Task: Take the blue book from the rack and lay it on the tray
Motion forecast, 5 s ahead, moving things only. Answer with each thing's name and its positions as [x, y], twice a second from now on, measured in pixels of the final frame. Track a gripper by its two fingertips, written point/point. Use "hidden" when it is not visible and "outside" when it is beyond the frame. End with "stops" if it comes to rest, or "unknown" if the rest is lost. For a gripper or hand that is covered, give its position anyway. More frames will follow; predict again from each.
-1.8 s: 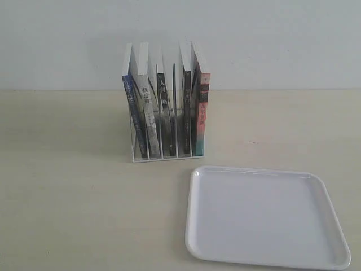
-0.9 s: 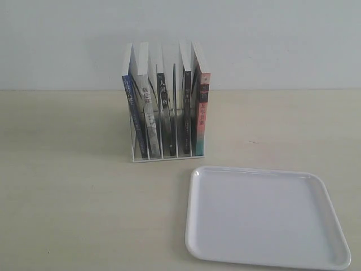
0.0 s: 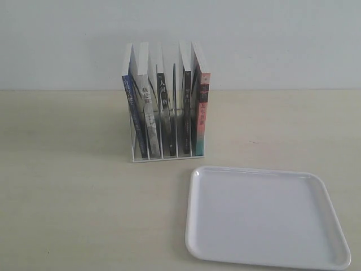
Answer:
dark brown-black book: [186, 100] [186, 100] [186, 100] [186, 100] [186, 100] [186, 100] [186, 100] [185, 100] [185, 99] [188, 97] [185, 66]
robot's right gripper: outside outside outside outside outside [187, 40]/[187, 40] [180, 53]/[184, 52] [174, 68]/[189, 64] [177, 76]/[195, 72] [184, 75]/[189, 73] [184, 36]/[190, 35]

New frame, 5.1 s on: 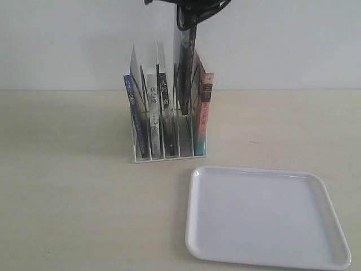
dark brown-black book: [184, 59] [187, 61] [190, 62] [189, 86] [188, 97] [189, 98] [189, 100] stops
robot's right gripper: [186, 23]/[192, 22] [190, 21]/[196, 20] [190, 21]/[196, 20] [185, 55]/[191, 54] [184, 69]/[190, 67] [173, 43]/[187, 43] [145, 48]/[159, 48] [159, 53]/[172, 53] [156, 64]/[176, 62] [157, 62]/[176, 60] [162, 74]/[180, 71]

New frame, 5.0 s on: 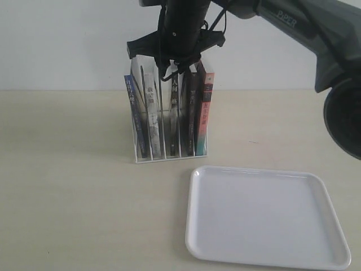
black book with white characters: [173, 101] [173, 101] [174, 100] [176, 48] [175, 51] [175, 80] [175, 98] [175, 102] stops
robot's right gripper: [162, 74]/[180, 71] [162, 74]/[181, 71] [171, 81]/[177, 80] outside outside [173, 68]/[178, 67] [165, 79]/[180, 77] [153, 34]/[179, 34] [102, 27]/[124, 29] [111, 61]/[132, 61] [118, 78]/[137, 76]

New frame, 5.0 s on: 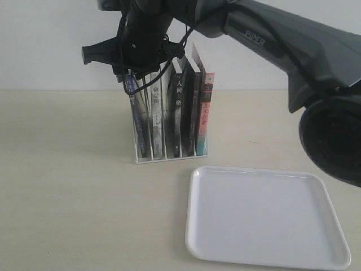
blue book: [137, 102] [138, 103] [140, 98] [140, 34] [147, 21] [178, 5] hidden [358, 60] [345, 122] [302, 148] [270, 176]
robot's right gripper: [118, 78]/[137, 77] [120, 85]/[139, 84] [133, 81]/[139, 80] outside outside outside outside outside [360, 91]/outside [270, 121]/[278, 116] [238, 167]/[244, 161]

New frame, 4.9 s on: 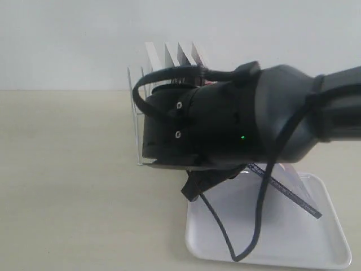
blue book: [271, 167] [269, 199] [269, 205] [265, 217] stops
white plastic tray: [264, 217] [250, 226] [245, 228] stops
robot's right gripper: [238, 158]/[243, 152] [231, 192]/[236, 185] [224, 204]/[231, 195] [192, 240]/[219, 213] [176, 183]/[177, 182] outside outside outside outside outside outside

